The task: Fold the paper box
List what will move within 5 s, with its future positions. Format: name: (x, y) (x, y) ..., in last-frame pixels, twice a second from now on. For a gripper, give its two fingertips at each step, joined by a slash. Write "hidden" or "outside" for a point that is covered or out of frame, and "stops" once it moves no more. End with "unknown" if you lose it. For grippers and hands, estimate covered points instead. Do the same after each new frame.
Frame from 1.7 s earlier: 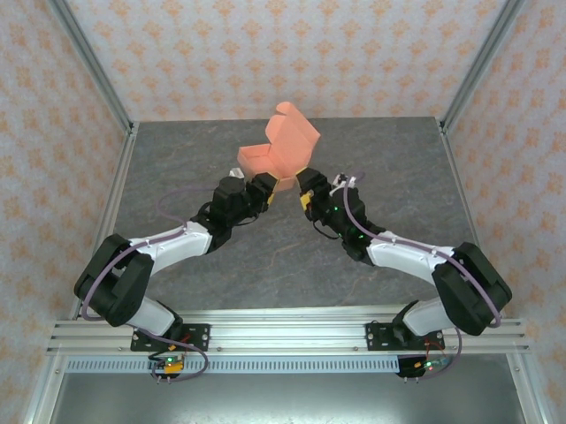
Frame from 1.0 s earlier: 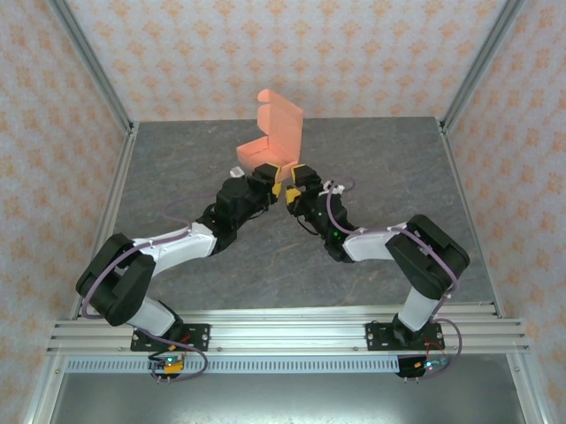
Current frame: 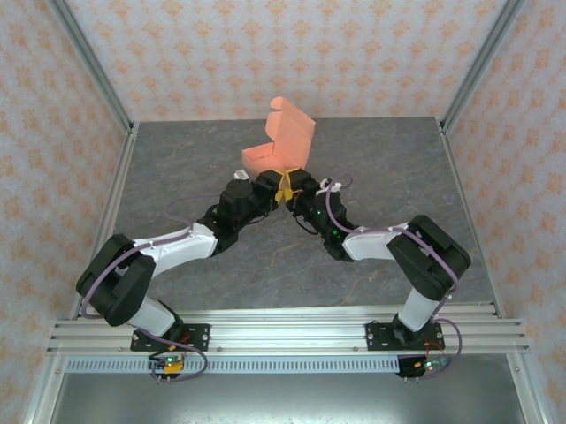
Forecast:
salmon pink paper box: (279, 148) (285, 152) (284, 170) (289, 190) (294, 190) (296, 190) (301, 189) (302, 188) (302, 189) (302, 188) (299, 185)
robot's left gripper: (281, 186)/(282, 176) (273, 197)/(275, 172) (202, 208)/(218, 184) (213, 229)/(236, 212) (243, 212)/(268, 205) (265, 209)/(286, 204) (272, 211)/(291, 205) (256, 180)/(281, 183) (268, 169)/(281, 172) (268, 174)/(281, 176) (265, 174)/(275, 176)
robot's right gripper: (288, 171)/(286, 183) (292, 172)/(291, 182) (287, 191)/(292, 199) (313, 193)/(323, 205) (334, 206)/(346, 215) (340, 197)/(352, 205) (344, 176)/(359, 185) (328, 171)/(343, 173) (323, 171)/(332, 171) (323, 175)/(329, 175) (322, 176)/(327, 177)

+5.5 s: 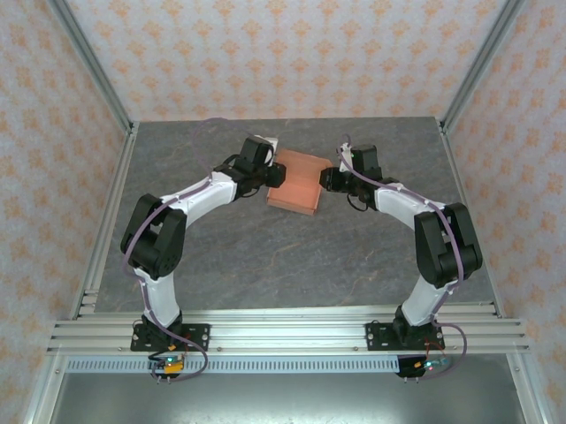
salmon pink paper box: (296, 182) (301, 185) (302, 191) (302, 192) (302, 192) (302, 192) (302, 191) (303, 189) (304, 187) stops
robot's left gripper: (273, 171)/(282, 172) (278, 183)/(286, 183) (274, 197)/(288, 197) (255, 196)/(274, 194) (245, 171)/(263, 162) (252, 183)/(271, 178) (263, 195)/(283, 199) (273, 180)/(288, 182) (277, 173)/(285, 174) (280, 177)/(287, 177) (280, 193)/(287, 192)
robot's right gripper: (320, 177)/(325, 178) (320, 182)/(324, 182) (321, 204)/(329, 204) (336, 196)/(350, 199) (341, 153)/(355, 165) (330, 168)/(346, 178) (337, 182)/(351, 187) (316, 180)/(328, 181) (322, 175)/(327, 175) (321, 178)/(325, 178) (322, 193)/(326, 193)

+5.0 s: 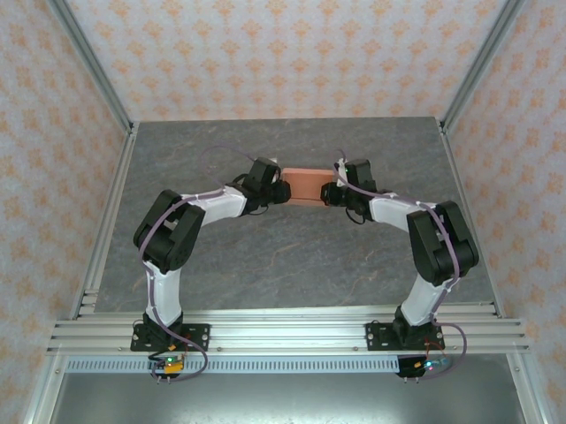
salmon pink paper box: (307, 186) (306, 187) (306, 188) (306, 189) (304, 195) (301, 195) (298, 196) (295, 197) (292, 196) stops
robot's left gripper: (280, 191)/(287, 191) (271, 194)/(285, 192) (256, 160)/(275, 155) (274, 176)/(292, 178) (271, 190)/(289, 193) (271, 192)/(288, 194) (273, 193)/(286, 193) (269, 196)/(276, 194) (265, 195)/(270, 194) (262, 193)/(266, 192) (259, 194)/(266, 191)
robot's right gripper: (322, 192)/(326, 192) (327, 194)/(338, 196) (345, 150)/(363, 162) (327, 165)/(347, 170) (331, 185)/(351, 190) (328, 184)/(348, 189) (329, 179)/(350, 184) (325, 186)/(344, 194) (310, 186)/(325, 199) (300, 187)/(311, 201) (300, 181)/(304, 192)

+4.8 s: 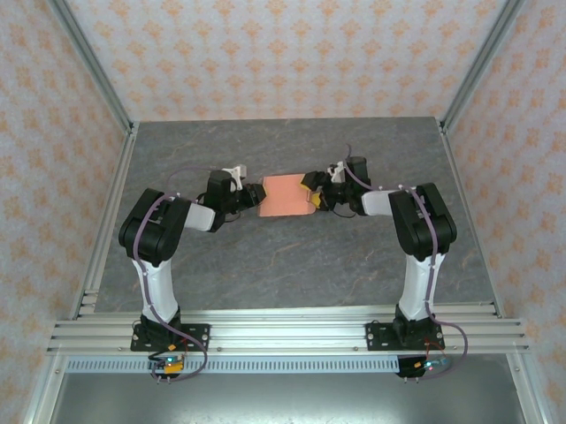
salmon pink paper box: (287, 195) (291, 196) (296, 198) (302, 206) (307, 214) (310, 216) (300, 218) (300, 219) (303, 220) (300, 219) (297, 218)
robot's left gripper: (262, 193)/(266, 191) (254, 185)/(266, 181) (267, 205)/(283, 222) (278, 210)/(287, 231) (289, 217)/(294, 239) (290, 215)/(294, 229) (282, 210)/(287, 226) (281, 217)/(287, 231) (287, 211)/(295, 228) (273, 207)/(287, 226) (251, 208)/(273, 215)
robot's right gripper: (298, 184)/(306, 197) (302, 183)/(305, 193) (316, 191)/(318, 203) (319, 207)/(323, 220) (320, 208)/(324, 221) (320, 203)/(324, 221) (331, 167)/(341, 189) (345, 173)/(361, 186) (329, 200)/(347, 203) (319, 202)/(333, 201) (319, 197)/(326, 196)

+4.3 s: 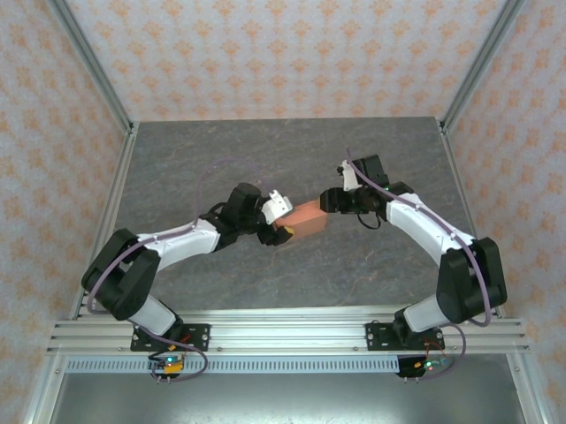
salmon pink paper box: (302, 220) (298, 219) (295, 217) (292, 214) (291, 206) (291, 206) (292, 206) (293, 205) (295, 207) (296, 209) (298, 211)
robot's left gripper: (282, 211)/(292, 230) (255, 206)/(275, 219) (255, 212)/(271, 215) (268, 218)/(274, 220) (241, 202)/(259, 205) (251, 187)/(267, 192) (264, 186)/(268, 189) (271, 187)/(271, 187) (271, 191)/(271, 191) (271, 195)/(271, 195) (274, 201)/(274, 201)
robot's right gripper: (322, 203)/(338, 203) (319, 196)/(328, 195) (317, 198)/(322, 197) (318, 198)/(321, 198) (318, 198)/(321, 198) (318, 198)/(321, 198) (318, 198)/(321, 198) (318, 199)/(321, 199) (319, 196)/(322, 197) (319, 199)/(323, 200) (321, 212)/(330, 215)

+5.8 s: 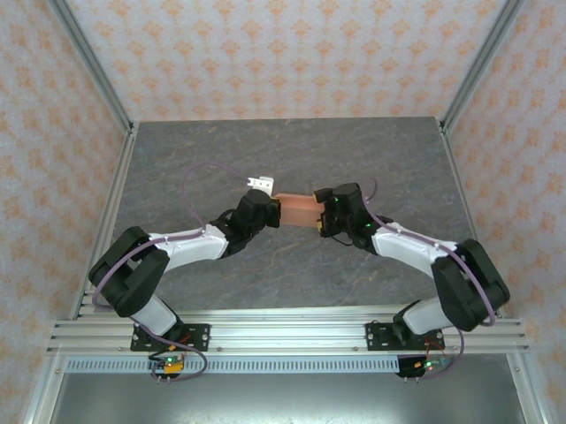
robot's left gripper: (275, 201)/(276, 201) (273, 212)/(287, 217) (262, 191)/(290, 200) (248, 222)/(275, 226) (243, 212)/(271, 214) (241, 194)/(271, 193) (247, 203)/(276, 203) stops
robot's right gripper: (316, 196)/(319, 219) (314, 198)/(316, 213) (310, 196)/(312, 211) (310, 197)/(312, 212) (312, 178)/(318, 193) (319, 190)/(328, 207) (317, 176)/(327, 194) (318, 191)/(326, 209) stops

